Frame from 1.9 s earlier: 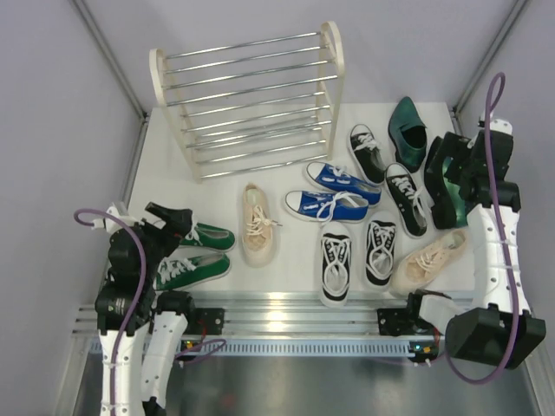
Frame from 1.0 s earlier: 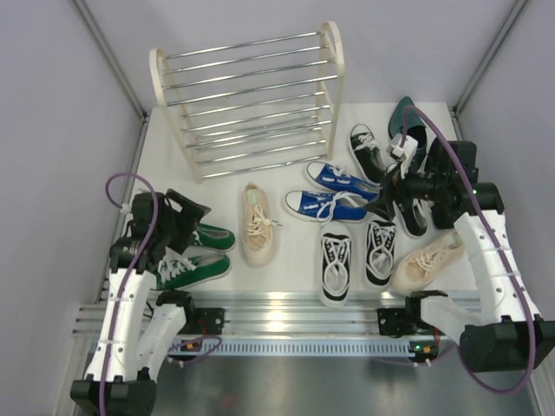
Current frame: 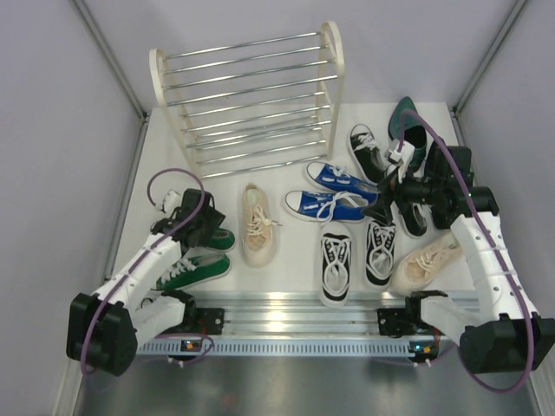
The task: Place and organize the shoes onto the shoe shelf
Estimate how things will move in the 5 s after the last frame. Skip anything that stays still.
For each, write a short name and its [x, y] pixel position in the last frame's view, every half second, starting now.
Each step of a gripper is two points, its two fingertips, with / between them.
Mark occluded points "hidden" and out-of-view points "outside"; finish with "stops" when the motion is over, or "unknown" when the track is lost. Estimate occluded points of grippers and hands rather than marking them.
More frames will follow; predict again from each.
green sneaker: [196, 235] [193, 229] [193, 222] [204, 217] [225, 216] [226, 193] [229, 175] [233, 157] [238, 152] stops
robot's left gripper: [211, 232]/[221, 218] [214, 232]/[219, 226] [213, 220]/[213, 220] [224, 226]/[224, 226] [239, 226]/[239, 226] [235, 208]/[235, 208] [235, 195]/[235, 195] [240, 177]/[240, 177] [246, 169]/[246, 169] [242, 164]/[251, 166] [242, 157]/[258, 161]

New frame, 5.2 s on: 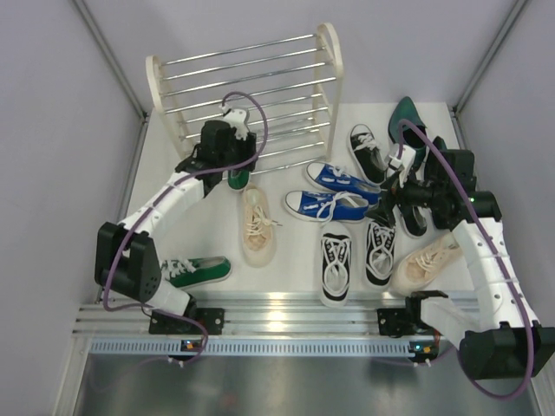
green sneaker: [188, 273] [188, 273] [188, 273] [188, 273] [188, 273] [188, 273] [211, 227] [236, 211] [263, 210] [284, 207] [291, 198]
robot's left gripper: [240, 155]/[257, 158] [239, 167]/[255, 170] [228, 208]/[242, 200] [210, 259]/[221, 228] [208, 271]/[218, 249] [214, 261]/[214, 261] [225, 236]/[225, 236] [242, 235]/[242, 235] [263, 225]/[263, 225] [286, 231]/[286, 231] [277, 228]/[290, 235]
robot's right gripper: [365, 212]/[380, 186] [365, 213]/[380, 187] [364, 219]/[377, 193] [360, 221]/[373, 195] [359, 224]/[371, 198] [359, 225]/[371, 199] [354, 228]/[363, 202] [330, 213]/[339, 197] [294, 178]/[312, 182] [281, 182]/[300, 189] [291, 195]/[294, 197]

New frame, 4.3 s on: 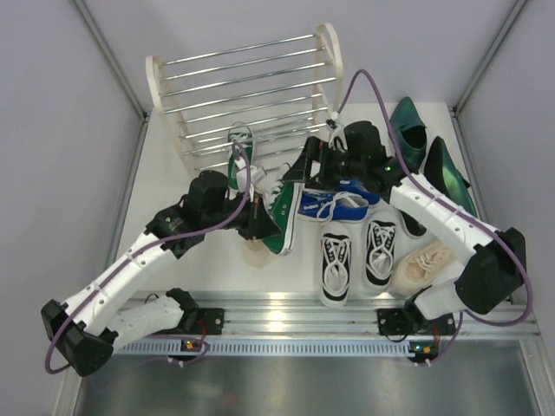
green sneaker: [282, 210] [289, 201] [296, 192] [302, 183] [301, 172] [299, 163] [298, 160] [292, 170] [294, 171] [294, 170] [275, 178]
robot's left gripper: [281, 231]/[281, 231] [287, 233]/[288, 234] [271, 230]/[281, 232] [289, 221]/[297, 217] [298, 204]/[300, 199] [297, 197]/[298, 189] [295, 192]/[295, 184] [286, 204]/[290, 197] [281, 200]/[285, 189] [290, 199]/[291, 197] [266, 204]/[268, 202]
robot's right gripper: [283, 178]/[305, 185] [287, 193]/[290, 195] [306, 177]/[307, 180] [304, 165]/[305, 167] [303, 159]/[303, 162] [302, 144]/[303, 147] [302, 142]/[302, 145] [297, 153]/[297, 155] [298, 155]/[298, 157] [298, 154]/[298, 156] [294, 156]/[299, 165]

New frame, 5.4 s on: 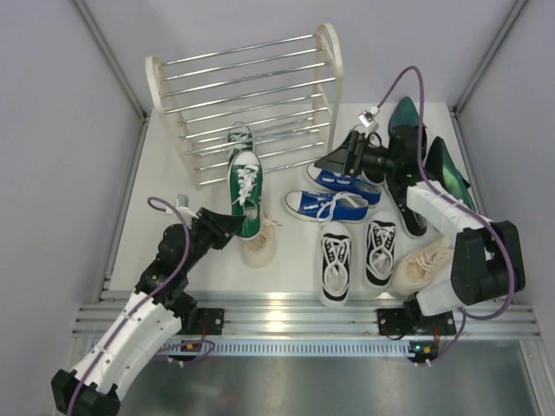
green sneaker: [246, 195] [238, 204] [226, 194] [215, 184] [210, 176] [211, 166] [212, 157] stops
robot's left gripper: [243, 220]/[245, 216] [235, 229]/[238, 225] [225, 218]/[228, 212] [216, 201]/[218, 195] [212, 200]/[214, 194] [212, 187]/[214, 182] [212, 177]/[214, 173] [213, 177]/[214, 172] [209, 176]/[214, 162] [201, 181]/[210, 164] [200, 189]/[208, 178]
robot's right gripper: [315, 163]/[324, 166] [329, 177]/[338, 172] [337, 176]/[347, 171] [344, 174]/[354, 170] [346, 173]/[355, 169] [347, 175]/[357, 171] [347, 176]/[356, 172] [348, 177]/[357, 173] [352, 175]/[362, 171] stops

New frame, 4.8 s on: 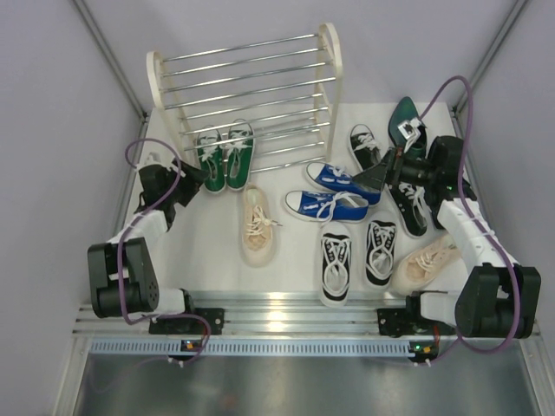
robot's left gripper: [198, 188]/[208, 173] [209, 197]/[209, 197] [218, 207]/[218, 207] [214, 198]/[217, 194] [209, 200]/[215, 192] [203, 191]/[214, 184] [220, 178]/[236, 178] [222, 175]/[238, 177] [229, 176]/[239, 178] [232, 176]/[234, 176] [232, 174]/[234, 174]

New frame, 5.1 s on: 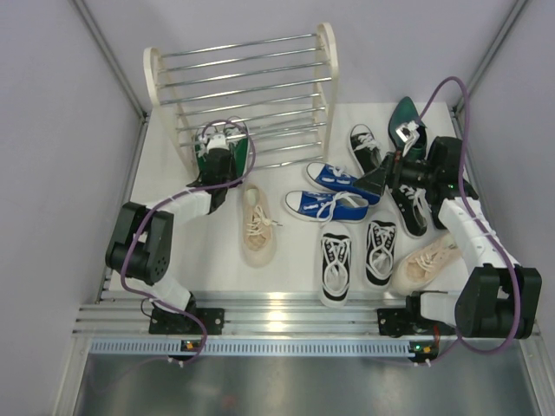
beige sneaker: [258, 225] [258, 225] [258, 225] [258, 225] [258, 225] [258, 225] [258, 225] [258, 225] [258, 229] [260, 236] [262, 241]
robot's left gripper: [231, 174]/[233, 174] [232, 172]/[233, 172] [227, 169]/[238, 165] [224, 160]/[242, 155] [201, 166]/[229, 159] [224, 215]/[244, 204] [236, 226]/[256, 210] [243, 214]/[251, 208] [254, 214]/[254, 214] [268, 218]/[268, 219] [270, 223]/[273, 233]
robot's right gripper: [353, 182]/[364, 176] [353, 183]/[364, 176] [353, 184]/[364, 178] [354, 185]/[365, 177] [356, 191]/[367, 175] [332, 231]/[338, 208] [333, 232]/[339, 209] [334, 235]/[339, 212] [347, 253]/[335, 222] [335, 255]/[317, 223] [342, 270]/[325, 238]

